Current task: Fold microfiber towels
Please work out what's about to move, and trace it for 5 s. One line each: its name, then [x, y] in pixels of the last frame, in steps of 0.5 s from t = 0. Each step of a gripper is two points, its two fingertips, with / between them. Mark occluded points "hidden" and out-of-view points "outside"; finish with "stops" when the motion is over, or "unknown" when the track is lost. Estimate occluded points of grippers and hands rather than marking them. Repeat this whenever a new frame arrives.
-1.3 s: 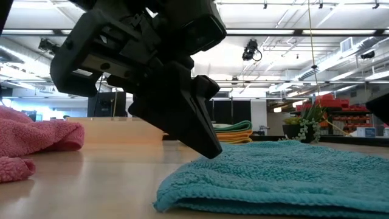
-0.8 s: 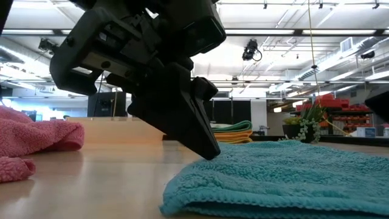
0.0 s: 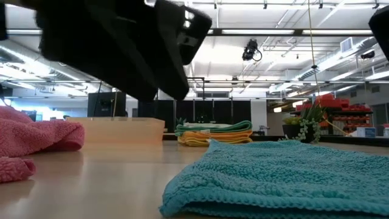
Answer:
teal microfiber towel: [295, 179] [295, 179] [296, 179] [296, 179] [309, 170] [298, 97] [288, 126] [285, 143] [284, 147] [284, 150] [284, 152]
robot's left gripper: [185, 96]/[157, 97] [211, 143]/[138, 179] [226, 183]/outside [215, 217]/outside outside [209, 69]/[207, 68] [234, 55]/[234, 54] [235, 118]/[235, 118] [220, 131]/[221, 130] [206, 109]/[208, 105] [230, 131]/[231, 131]
robot's right gripper: outside outside outside outside outside outside [337, 56]/[337, 57] [306, 114]/[306, 115] [288, 98]/[289, 99] [307, 90]/[306, 91] [323, 131]/[323, 131]

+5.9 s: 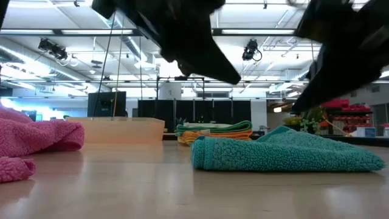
teal microfiber towel: [284, 152] [284, 153] [284, 155] [284, 155] [284, 155] [281, 154] [278, 153] stops
robot's left gripper: [238, 81]/[238, 81] [242, 139]/[242, 139] [237, 152]/[237, 152] [240, 130]/[241, 130] [217, 132]/[217, 132] [205, 147]/[205, 147] [197, 85]/[201, 80] [164, 116]/[177, 92] [171, 149]/[189, 131] [197, 164]/[218, 147] [197, 172]/[214, 160]
robot's right gripper: [295, 109]/[295, 109] [281, 130]/[281, 130] [278, 146]/[278, 146] [275, 138]/[275, 138] [319, 115]/[319, 115] [330, 146]/[330, 146] [302, 87]/[301, 89] [303, 97]/[306, 112] [291, 116]/[303, 139] [279, 133]/[293, 155] [272, 145]/[284, 159]

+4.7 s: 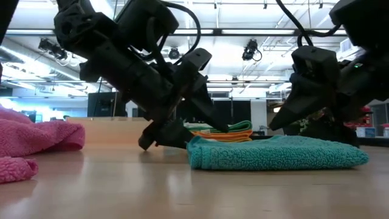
teal microfiber towel: [277, 153] [275, 155] [272, 153] [234, 128] [219, 99] [218, 107] [218, 114] [217, 122] stops
robot's left gripper: [198, 168]/[219, 151] [197, 173]/[208, 166] [205, 156]/[205, 155] [210, 97]/[211, 97] [214, 66]/[214, 65] [200, 84]/[200, 84] [194, 105]/[196, 105] [199, 104]/[205, 101] [197, 118]/[200, 118] [199, 112]/[202, 112] [197, 112]/[199, 112]
robot's right gripper: [272, 136]/[287, 157] [274, 150]/[281, 158] [273, 145]/[274, 146] [251, 106]/[251, 106] [234, 81]/[234, 81] [229, 85]/[229, 85] [230, 106]/[230, 106] [228, 105]/[236, 109] [232, 109]/[233, 110] [232, 110]/[232, 110] [231, 116]/[231, 116]

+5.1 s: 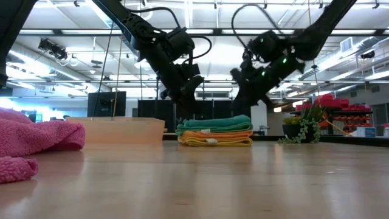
pink microfiber towel: [26, 141] [26, 141] [26, 141] [26, 141] [26, 141] [30, 139] [49, 125] [239, 27] [267, 143] [264, 151] [261, 156]
robot's left gripper: [195, 112]/[198, 112] [196, 120]/[198, 120] [198, 98]/[200, 98] [133, 88]/[128, 81] [85, 114]/[81, 114] [73, 132]/[68, 134] [114, 90]/[114, 90] outside [198, 58]/[198, 58] [146, 105]/[135, 95] [177, 70]/[168, 52]
robot's right gripper: [230, 109]/[231, 109] [244, 121]/[244, 121] [239, 98]/[239, 98] [257, 75]/[257, 75] [260, 83]/[260, 83] [260, 83]/[260, 83] [266, 71]/[266, 71] [324, 4]/[323, 6] [338, 35]/[337, 36] [283, 121]/[284, 127] [278, 137]/[281, 142]

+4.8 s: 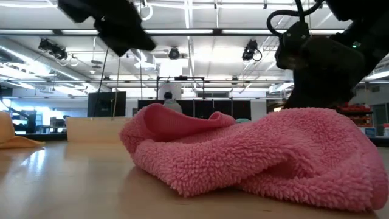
pink microfiber towel: [261, 156] [261, 156] [261, 156] [261, 158] [254, 108] [237, 143] [249, 162] [251, 162] [252, 163] [254, 163] [240, 136]
robot's left gripper: [149, 52]/[133, 28] [224, 107]/[232, 93] [223, 143]/[235, 129] [225, 135]/[230, 129] [213, 51]/[213, 50] [187, 90]/[187, 80] [183, 116]/[179, 100] [190, 142]/[187, 127] [188, 167]/[191, 159] [197, 159]/[198, 154] [204, 80]/[204, 79]
robot's right gripper: [277, 131]/[280, 136] [279, 139]/[282, 143] [282, 150]/[285, 152] [283, 153]/[284, 153] [288, 127]/[288, 127] [285, 92]/[285, 92] [294, 118]/[294, 118] [292, 118]/[292, 118] [292, 118]/[292, 118] [293, 119]/[293, 120] [297, 113]/[297, 113]

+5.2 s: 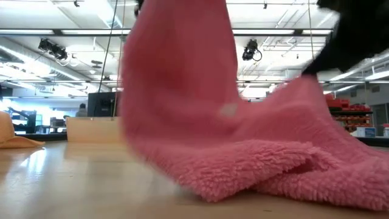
pink microfiber towel: [234, 125] [251, 100] [269, 75] [251, 42] [236, 100] [231, 148] [226, 146] [227, 148] [227, 150] [229, 155] [230, 161]
robot's left gripper: outside outside outside outside outside [148, 72]/[147, 71] [118, 96]/[117, 95] [107, 110]/[105, 109] [101, 109]/[92, 102] [136, 114]/[120, 97] [77, 82]/[29, 62]
robot's right gripper: [303, 79]/[303, 79] outside outside outside outside [297, 85]/[297, 85] [345, 112]/[345, 112] [365, 117]/[364, 118] [373, 116]/[372, 116] [385, 119]/[384, 119] [382, 119]/[381, 119]

